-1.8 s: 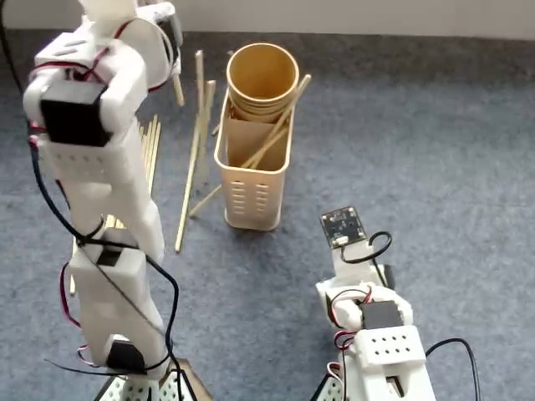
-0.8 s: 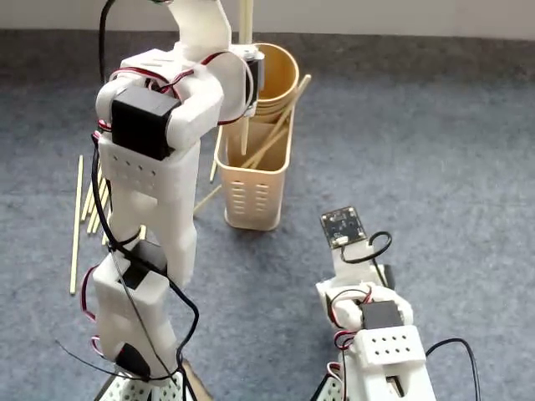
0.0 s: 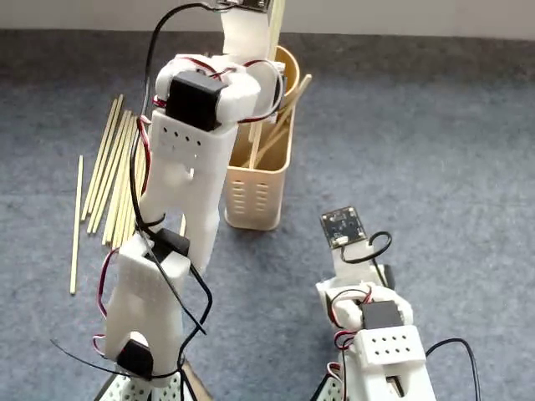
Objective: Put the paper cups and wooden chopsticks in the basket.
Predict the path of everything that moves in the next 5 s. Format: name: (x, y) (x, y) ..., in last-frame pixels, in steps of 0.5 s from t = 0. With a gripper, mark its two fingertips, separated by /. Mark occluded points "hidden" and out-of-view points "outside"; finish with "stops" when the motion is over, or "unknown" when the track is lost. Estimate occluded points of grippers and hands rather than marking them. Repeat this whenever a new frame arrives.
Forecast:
wooden chopstick: (266, 82) (267, 82) (263, 73) (249, 60) (250, 65) (251, 71) (253, 78) (257, 91) (241, 110) (232, 135) (232, 135)
wooden chopstick: (265, 58) (267, 60) (264, 49) (252, 41) (255, 44) (258, 47) (262, 54) (265, 72) (246, 74) (238, 70) (238, 69)
left gripper: (261, 87)/(271, 89) (262, 89)/(272, 90) (257, 73)/(267, 75) (244, 49)/(255, 51) (247, 52)/(258, 53) (251, 55)/(262, 55) (254, 62)/(265, 62) (255, 87)/(266, 87) (232, 73)/(252, 74) (215, 55)/(235, 53) (198, 54)/(218, 47)

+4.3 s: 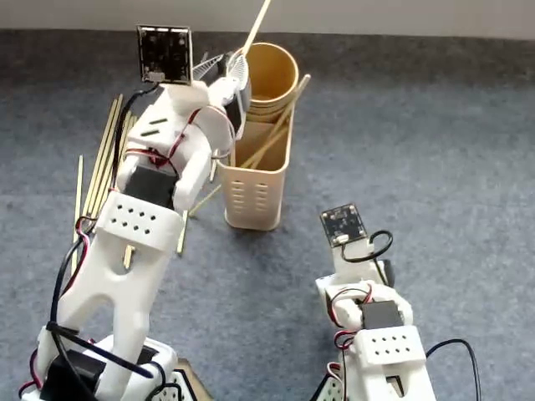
wooden chopstick: (232, 135) (232, 135) (237, 136) (252, 137) (237, 133) (231, 132) stops
wooden chopstick: (238, 70) (238, 69) (242, 69) (246, 73) (199, 84) (178, 89) stops
wooden chopstick: hidden hidden hidden (150, 185) (150, 185) (150, 185) (153, 185) (156, 186) (156, 186) (164, 192) (167, 195)
wooden chopstick: (119, 180) hidden hidden (119, 180) (119, 180) (119, 180) (120, 180) (117, 176) (129, 163) (136, 160) (137, 160)
wooden chopstick: (125, 184) (125, 184) (125, 184) (125, 184) (125, 184) (125, 184) (125, 184) (120, 181) (131, 168) (139, 165) (140, 165)
beige plastic basket: (253, 159) (253, 159) (256, 159) (267, 160) (257, 159) stops
stack of paper cups: (262, 84) (262, 84) (267, 84) (281, 85) (268, 84) (262, 84) stops
left gripper: (222, 55)/(242, 55) (205, 54)/(225, 50) (199, 60)/(217, 52) (214, 86)/(229, 80) (132, 87)/(150, 82) (107, 145)/(128, 146) (106, 191)/(134, 196) (106, 185)/(125, 188) (127, 162)/(141, 166) (139, 160)/(153, 166) (119, 156)/(135, 162)

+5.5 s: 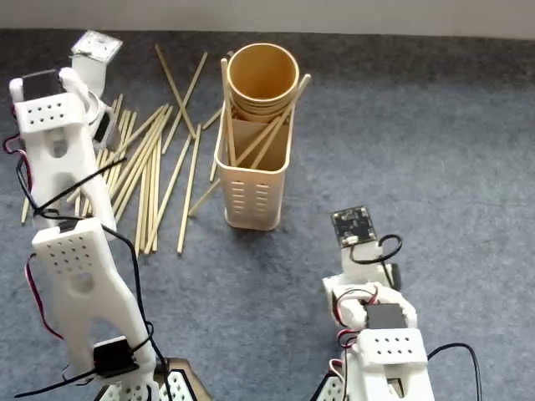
wooden chopstick: (142, 194) (142, 194) (142, 194) (140, 184) (140, 183) (139, 181) (139, 176) (139, 173) (139, 170) (137, 168) (129, 165)
wooden chopstick: (136, 160) (136, 160) (136, 160) (132, 159) (132, 159) (132, 159) (132, 159) (132, 159) (128, 158) (122, 155) (120, 150)
wooden chopstick: (140, 165) (140, 165) (140, 165) (135, 164) (135, 164) (135, 164) (135, 164) (135, 164) (133, 164) (126, 164) (121, 165)
wooden chopstick: (152, 180) (152, 180) (152, 180) (146, 177) (146, 177) (146, 176) (143, 173) (142, 171) (141, 170) (136, 169) (128, 169)
left gripper: (92, 150)/(109, 155) (90, 164)/(117, 172) (125, 180)/(155, 190) (127, 170)/(140, 174) (132, 177)/(154, 184) (136, 181)/(164, 190) (138, 177)/(155, 182) (139, 175)/(153, 179) (126, 169)/(144, 175) (106, 161)/(127, 168) (103, 164)/(120, 169)

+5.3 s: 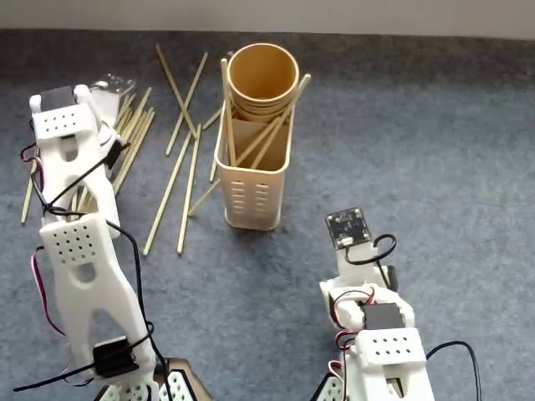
wooden chopstick: (125, 164) (137, 167) (150, 170) (163, 174) stops
wooden chopstick: (120, 147) (146, 105) (172, 63) (199, 21) (223, 44) (247, 67) (233, 71) (219, 76) (227, 113) (238, 135) (238, 135)
left gripper: (102, 165)/(115, 170) (132, 116)/(145, 119) (163, 66)/(175, 67) (193, 17)/(205, 15) (216, 44)/(228, 43) (239, 71)/(252, 72) (227, 77)/(239, 77) (216, 84)/(227, 82) (221, 117)/(247, 112) (77, 75)/(104, 60) (84, 199)/(109, 206)

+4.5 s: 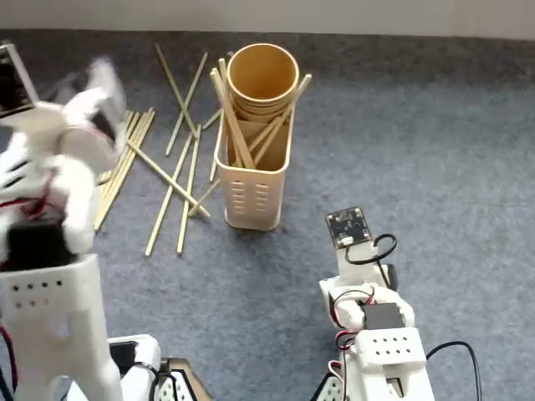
wooden chopstick: hidden (70, 225) (70, 225) (68, 225) (66, 225) (66, 225) (66, 225) (63, 225) (61, 226) (58, 226) hidden
wooden chopstick: (163, 174) (163, 174) (163, 174) (164, 173) (166, 170) (166, 170) (167, 170) (174, 166) (201, 160) stops
wooden chopstick: (117, 165) (117, 165) (117, 165) (116, 165) (110, 163) (110, 163) (110, 162) (112, 152) (114, 119) (103, 71) (160, 67)
wooden chopstick: (124, 170) (124, 170) (124, 170) (123, 169) (120, 167) (120, 167) (119, 166) (114, 158) (104, 140) (94, 110) (164, 90)
left gripper: (77, 75)/(104, 60) (84, 199)/(109, 206) (74, 190)/(101, 199) (82, 200)/(115, 211) (85, 184)/(107, 191) (87, 188)/(119, 198) (87, 185)/(116, 194) (95, 171)/(109, 177) (95, 142)/(105, 145) (94, 104)/(104, 106) (152, 100)/(163, 102)

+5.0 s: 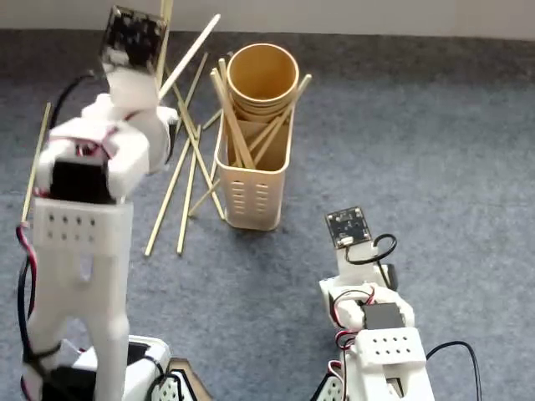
wooden chopstick: (160, 67) (206, 66) (256, 76) (251, 106) (258, 140) (248, 137) (251, 134) (254, 136) (276, 130) (282, 134) (282, 134)
wooden chopstick: (164, 90) (205, 77) (261, 80) (266, 94) (269, 104) (256, 100) (261, 100) (257, 106) (239, 104) (226, 54) (222, 52)
left gripper: (152, 100)/(163, 102) (198, 81)/(211, 81) (247, 94)/(260, 94) (238, 116)/(256, 118) (232, 109)/(266, 114) (223, 90)/(252, 93) (251, 101)/(267, 100) (250, 106)/(265, 107) (239, 103)/(249, 107) (224, 53)/(237, 54) (217, 51)/(232, 48)

